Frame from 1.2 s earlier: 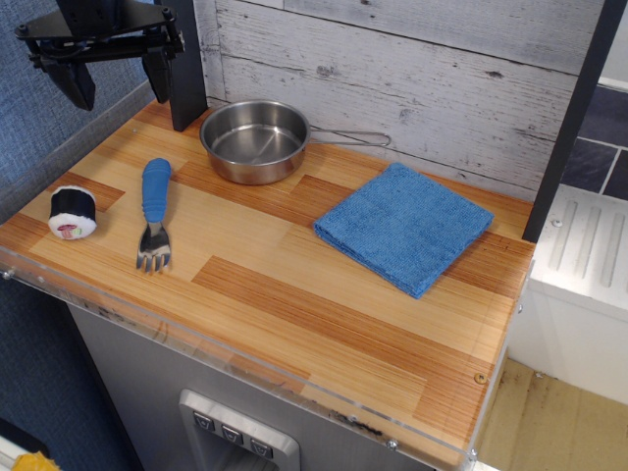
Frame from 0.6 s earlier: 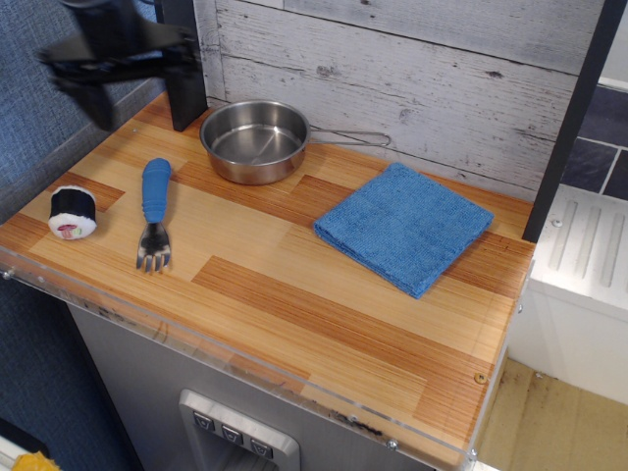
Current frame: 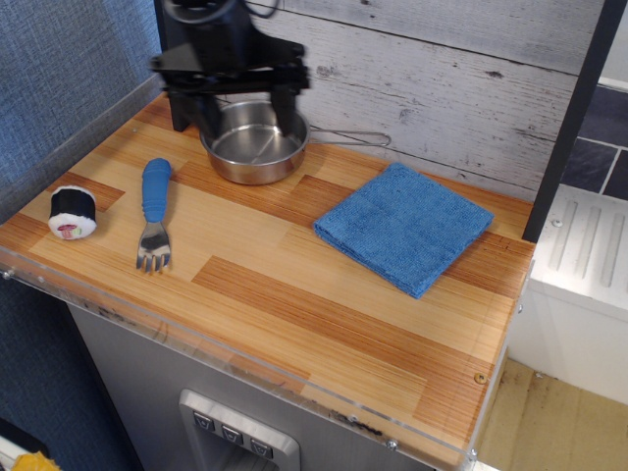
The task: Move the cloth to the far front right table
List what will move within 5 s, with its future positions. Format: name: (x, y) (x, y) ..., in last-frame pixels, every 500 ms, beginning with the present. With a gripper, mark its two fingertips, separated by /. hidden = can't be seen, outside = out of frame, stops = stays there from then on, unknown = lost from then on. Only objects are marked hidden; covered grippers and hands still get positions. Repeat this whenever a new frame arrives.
blue folded cloth: (404, 228) (404, 228) (404, 228) (404, 228) (404, 228) (402, 231) (387, 258) (371, 306) (362, 342) stops
black robot gripper: (212, 140)/(287, 136) (286, 158)/(356, 163) (342, 179)/(408, 191) (366, 202)/(429, 218) (372, 222)/(432, 241) (370, 226)/(429, 248) (354, 250)/(414, 276) (337, 296)/(401, 327) (327, 331)/(395, 366) (328, 318)/(400, 351) (330, 276)/(406, 304)

